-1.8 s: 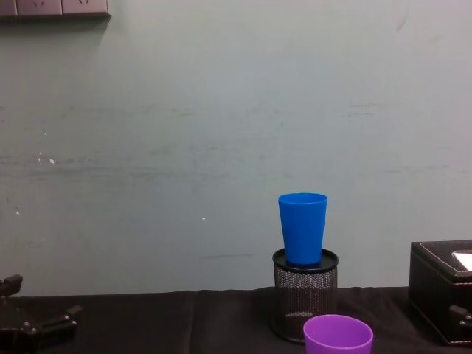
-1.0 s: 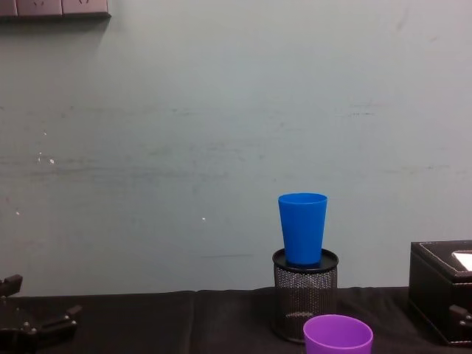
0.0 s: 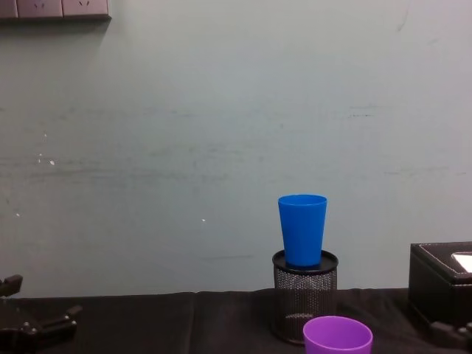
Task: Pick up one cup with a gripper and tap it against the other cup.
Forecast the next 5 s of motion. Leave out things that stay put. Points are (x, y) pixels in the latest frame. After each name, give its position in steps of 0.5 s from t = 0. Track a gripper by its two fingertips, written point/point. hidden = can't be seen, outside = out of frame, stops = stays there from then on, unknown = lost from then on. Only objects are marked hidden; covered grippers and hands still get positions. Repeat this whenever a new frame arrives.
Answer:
purple plastic cup: (338, 344) (338, 344) (338, 344) (342, 326) (349, 295) (355, 271) stops
right gripper: (434, 328)/(471, 317) (378, 338)/(426, 324) (321, 347)/(381, 330) (302, 325)/(365, 309) (309, 282)/(369, 269) (314, 248)/(372, 238) stops

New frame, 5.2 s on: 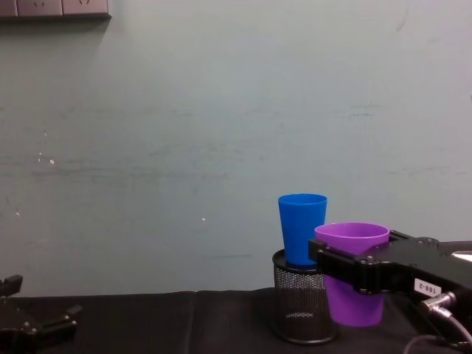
purple plastic cup: (354, 273) (354, 273) (354, 273) (354, 273) (354, 273) (354, 273) (354, 273) (347, 265) (339, 257) (332, 250) (325, 244)
right gripper: (313, 249)/(372, 240) (313, 249)/(372, 240) (313, 249)/(372, 240) (313, 249)/(372, 240) (313, 249)/(372, 240) (313, 249)/(372, 240) (313, 249)/(372, 240) (308, 241)/(364, 233) (304, 232)/(356, 226) (298, 227)/(348, 221) (293, 222)/(340, 217)

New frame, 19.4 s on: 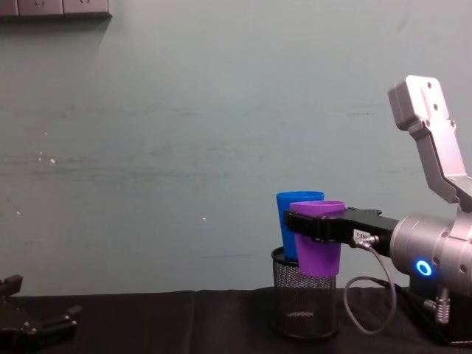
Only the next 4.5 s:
purple plastic cup: (318, 237) (318, 237) (318, 237) (318, 238) (324, 278) (326, 326) (324, 344) stops
right gripper: (287, 218)/(332, 213) (287, 218)/(332, 213) (287, 218)/(332, 213) (287, 218)/(332, 213) (290, 255)/(340, 247) (288, 312)/(345, 298) (287, 323)/(349, 306) (358, 286)/(423, 275) (406, 268)/(471, 261) (409, 270)/(471, 263)

